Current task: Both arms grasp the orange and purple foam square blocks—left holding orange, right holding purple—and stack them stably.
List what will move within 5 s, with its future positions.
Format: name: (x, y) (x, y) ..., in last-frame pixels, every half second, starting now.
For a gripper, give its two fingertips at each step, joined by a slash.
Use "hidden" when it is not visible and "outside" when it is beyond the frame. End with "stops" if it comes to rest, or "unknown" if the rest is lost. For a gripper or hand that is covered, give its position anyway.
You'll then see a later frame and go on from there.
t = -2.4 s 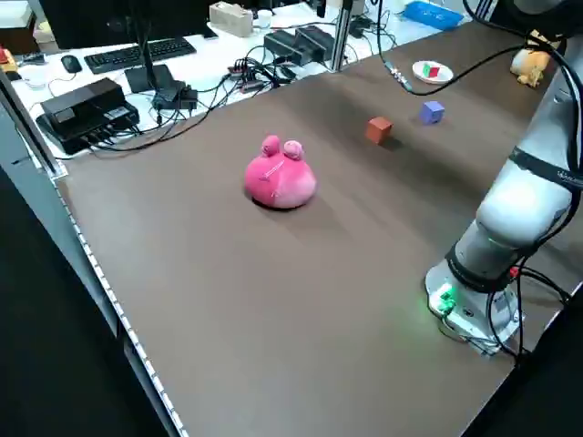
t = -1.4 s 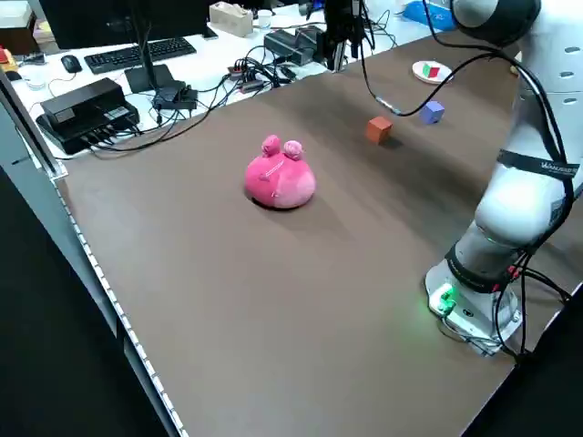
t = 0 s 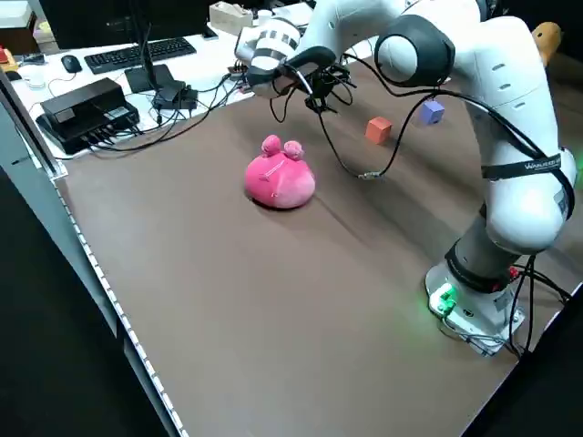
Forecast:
left gripper: (337, 113)/(356, 87) (344, 112)/(361, 94) (352, 114)/(365, 101) (362, 121)/(370, 111) (372, 127)/(375, 121) (379, 132)/(374, 123) (385, 136)/(373, 124) (386, 136)/(373, 125) stops
right gripper: outside outside outside outside (420, 96)/(445, 105) (421, 101)/(444, 111) (422, 107)/(442, 116) (423, 107)/(441, 116) (424, 108)/(439, 117) stops

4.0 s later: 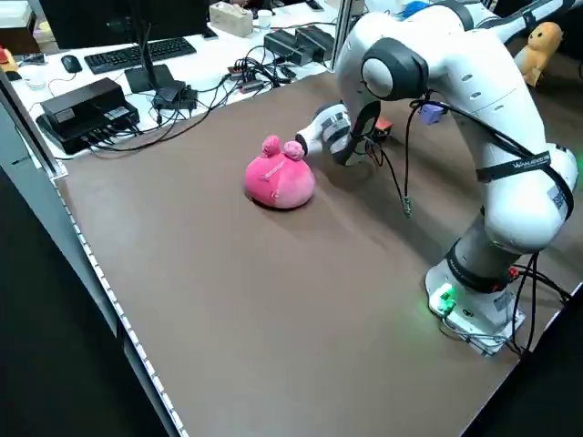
orange foam block: (379, 130) (381, 129) (383, 129) (392, 126) (405, 122) (418, 119) (423, 117) stops
purple foam block: (432, 113) (431, 111) (429, 109) hidden hidden hidden hidden (435, 92) (434, 93) (433, 96) (432, 99)
left gripper: (387, 135)/(373, 126) (389, 134)/(375, 125) (390, 133)/(377, 124) (399, 131)/(385, 122) (412, 127)/(399, 118) (426, 123)/(413, 114) (431, 122)/(418, 113) stops
right gripper: (424, 108)/(439, 117) (423, 106)/(438, 115) (422, 105)/(437, 113) (423, 99)/(438, 107) (425, 92)/(440, 100) (427, 84)/(442, 93) (428, 84)/(442, 92) (427, 86)/(442, 94) (427, 89)/(441, 97) (426, 91)/(440, 100) (425, 94)/(439, 102)

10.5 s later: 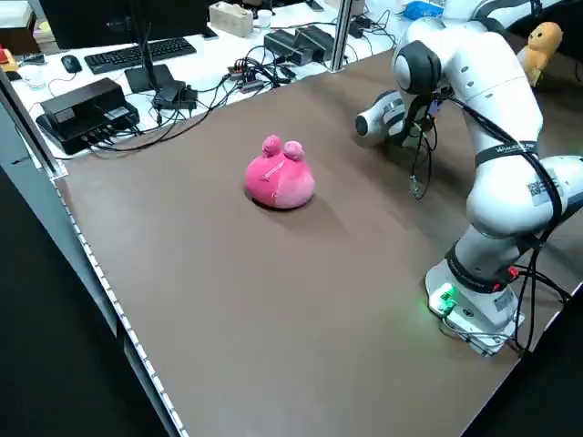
left gripper: (432, 122)/(419, 113) (432, 122)/(419, 113) (432, 122)/(419, 113) (432, 122)/(419, 113) (433, 125)/(416, 111) (433, 127)/(413, 109) (433, 129)/(410, 109) (431, 129)/(408, 109) (428, 129)/(406, 109) (425, 128)/(403, 108) (422, 127)/(400, 106)
right gripper: (424, 96)/(439, 105) (422, 95)/(442, 106) (420, 94)/(445, 106) (420, 94)/(445, 106) (420, 93)/(445, 106) (420, 93)/(445, 106) (420, 92)/(445, 105) (420, 89)/(445, 102) (420, 85)/(446, 98) (422, 77)/(448, 90) (424, 69)/(449, 82)

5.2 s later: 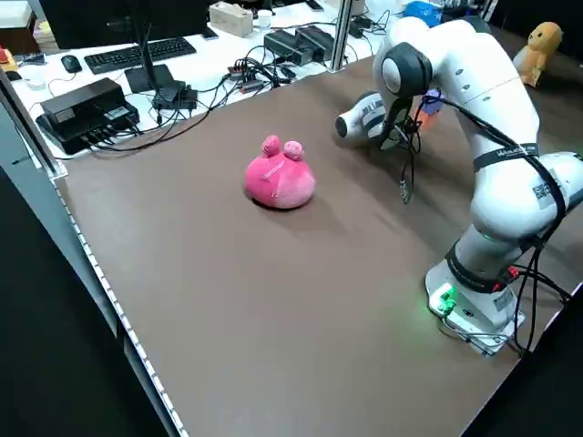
left gripper: (421, 127)/(399, 106) (411, 116)/(393, 95) (402, 105)/(387, 85) (398, 97)/(384, 76) (407, 92)/(390, 67) (403, 88)/(394, 62) (373, 87)/(397, 61) (350, 86)/(399, 60) outside outside outside

